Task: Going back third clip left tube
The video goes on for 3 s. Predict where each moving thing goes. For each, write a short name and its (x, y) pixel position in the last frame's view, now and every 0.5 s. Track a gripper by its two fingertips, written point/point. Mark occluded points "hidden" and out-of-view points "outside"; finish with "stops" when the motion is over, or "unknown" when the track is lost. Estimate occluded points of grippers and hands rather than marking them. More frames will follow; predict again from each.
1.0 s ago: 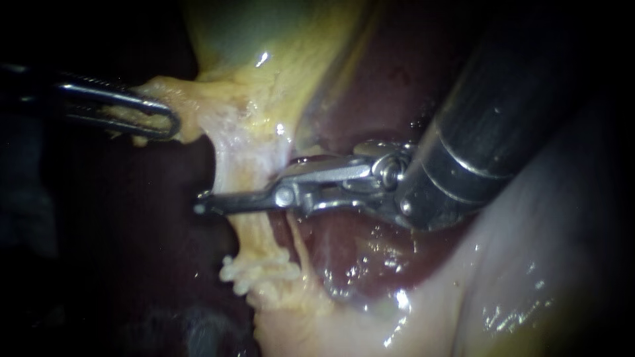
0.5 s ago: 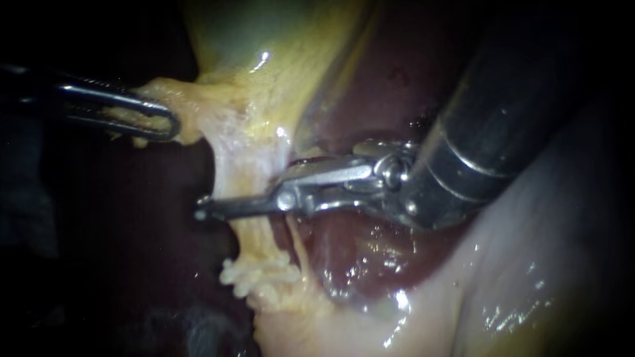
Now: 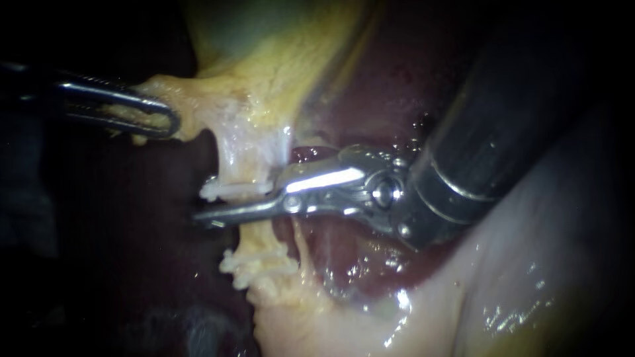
white surgical clip: (237, 188) (242, 182) (246, 177) (244, 178) (248, 182) (271, 193) (281, 196)
yellow-green gallbladder with duct: (263, 82) (263, 82) (263, 81) (263, 81) (268, 85) (280, 91) (285, 93)
left gripper: (179, 123)/(174, 131) (178, 122)/(173, 130) (178, 121)/(173, 129) (178, 121)/(173, 129) (186, 126)/(181, 135) (224, 135)/(219, 143) (243, 135)/(238, 143)
right gripper: (196, 211)/(195, 220) (238, 187)/(237, 222) (279, 163)/(279, 223) (340, 160)/(344, 225) (377, 159)/(384, 227) stops

